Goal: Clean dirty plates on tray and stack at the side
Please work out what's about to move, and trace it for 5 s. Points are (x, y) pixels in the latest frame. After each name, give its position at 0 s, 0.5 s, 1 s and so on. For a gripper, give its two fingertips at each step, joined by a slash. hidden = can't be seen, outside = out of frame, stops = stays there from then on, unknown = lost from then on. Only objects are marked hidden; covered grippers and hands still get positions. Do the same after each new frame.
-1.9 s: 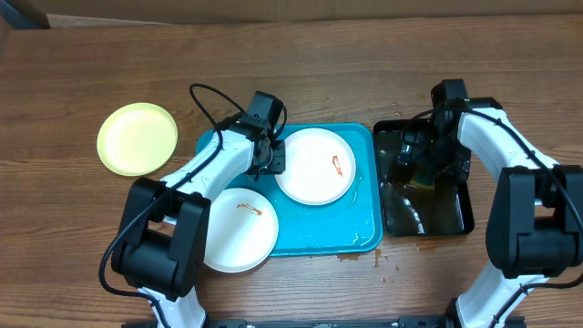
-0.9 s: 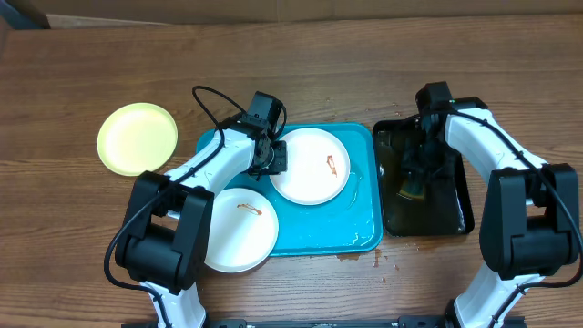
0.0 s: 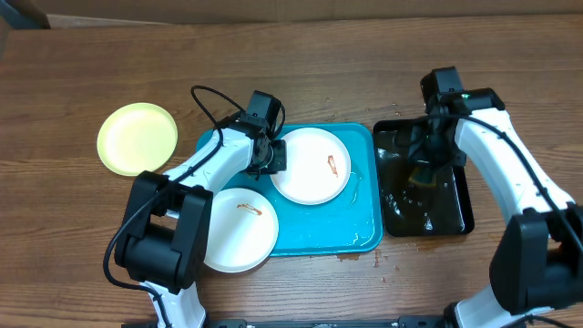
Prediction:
pinkish-white plate: (311, 166) (311, 166) (312, 166) (314, 167) (318, 168) (322, 170) stops
green and yellow sponge: (424, 170) (421, 166) (419, 164) (419, 162) (420, 159) (413, 155) (383, 159) (353, 162) (348, 165) (350, 168) (364, 164)
robot's left gripper: (269, 165)/(272, 165) (267, 165)/(274, 165) (271, 165)/(271, 165) (273, 169)/(280, 168) (277, 172)/(279, 172) (282, 170)/(282, 170) stops
robot's right gripper: (425, 160)/(425, 160) (423, 156)/(423, 156) (421, 158)/(421, 158) (419, 151)/(419, 151) (419, 150)/(419, 150) (417, 142)/(417, 142) (350, 138)/(351, 138) (352, 152)/(352, 152) (352, 156)/(352, 156) (346, 165)/(346, 164) (319, 174)/(319, 174)

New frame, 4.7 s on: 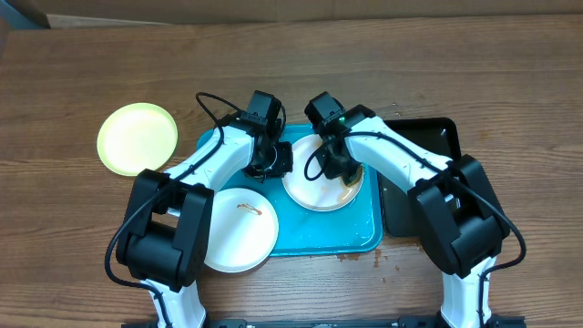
pinkish-white plate: (322, 172) (322, 172) (322, 172) (323, 172) (323, 172) (322, 163) (320, 141) (351, 134) (402, 138) (435, 152) (438, 149)
green and yellow sponge: (349, 170) (374, 160) (399, 150) (416, 171) (415, 169) (415, 169) (415, 169) (415, 169) (415, 169) hidden hidden
robot's left gripper: (282, 172)/(283, 172) (282, 172)/(283, 172) (278, 172)/(287, 171) (276, 171)/(290, 169) (283, 174)/(289, 174) (280, 163)/(280, 163) (278, 141)/(278, 141) (302, 119)/(302, 119) (363, 133)/(363, 133) (406, 140)/(406, 140) (409, 132)/(409, 132)
robot's right gripper: (337, 168)/(337, 168) (319, 165)/(319, 165) (400, 146)/(400, 146) (405, 164)/(427, 166) (439, 123)/(477, 135) (462, 112)/(499, 135) (466, 94)/(501, 116) stops

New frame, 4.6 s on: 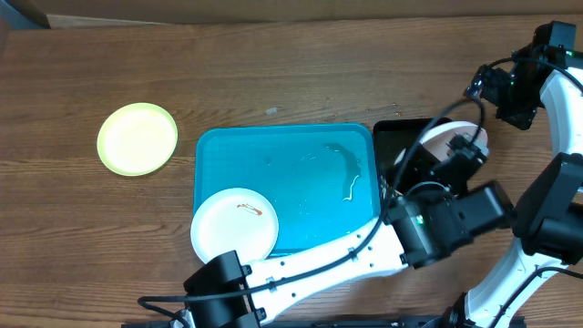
pinkish-white plate: (441, 155) (437, 148) (424, 142) (372, 128) (230, 94) (166, 129) (127, 150) (126, 148) (130, 141) (137, 138) (137, 138)
robot's left gripper: (410, 143)/(410, 143) (408, 131)/(409, 131) (404, 129)/(404, 129) (317, 99)/(317, 99) (161, 108)/(161, 108) (103, 157)/(104, 157) (90, 180)/(90, 179) (90, 177)/(90, 177) (95, 169)/(95, 169) (109, 180)/(133, 154) (162, 197)/(193, 174)

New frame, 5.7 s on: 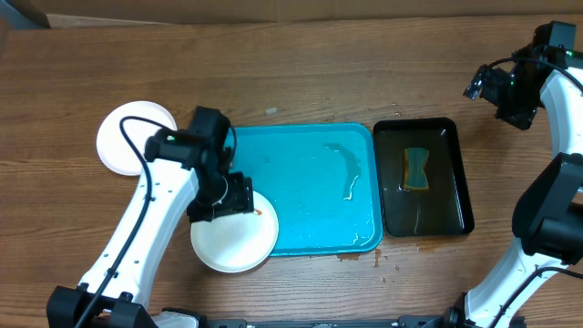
white plate with sauce streak: (234, 230) (234, 230) (234, 230) (253, 217) (268, 207) stops
robot's left gripper: (214, 217)/(247, 210) (193, 247)/(221, 234) (197, 269)/(216, 253) (218, 247)/(219, 247) (233, 208)/(235, 207) (244, 198)/(245, 198) (248, 192)/(249, 192) (249, 189)/(250, 189) (248, 188)/(249, 188) (248, 182)/(250, 182) (229, 207)/(246, 202)

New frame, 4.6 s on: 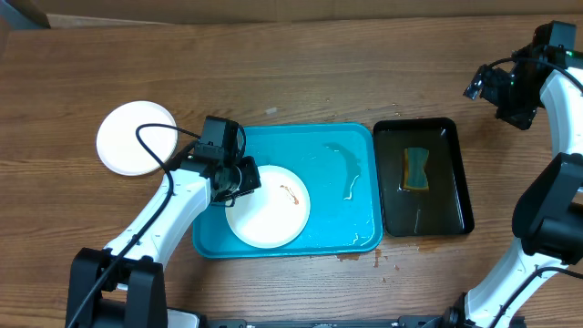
robot's left gripper: (248, 182)/(250, 182) (226, 211)/(242, 207) (223, 221)/(235, 218) (229, 204)/(241, 201) (232, 206)/(237, 204) (232, 203)/(238, 200) (233, 196)/(240, 193) (234, 188)/(242, 185) (232, 191)/(244, 187) (221, 190)/(242, 185) (226, 197)/(245, 192)

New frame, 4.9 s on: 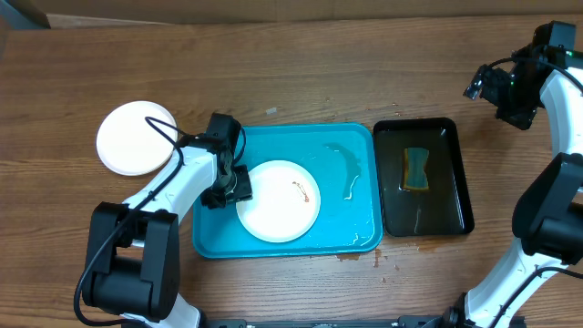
robot's left gripper: (224, 200)/(243, 195) (229, 195)/(249, 191) (227, 195)/(250, 190) (226, 198)/(250, 192) (222, 195)/(250, 190) (220, 195)/(252, 189) stops
robot's right gripper: (466, 94)/(501, 116) (466, 94)/(501, 116) (466, 94)/(501, 116) (466, 94)/(501, 116) (465, 94)/(501, 116) (466, 94)/(501, 116) (459, 101)/(492, 122) (453, 114)/(481, 130) (422, 121)/(458, 131) (423, 136)/(457, 144) (400, 168)/(426, 171)

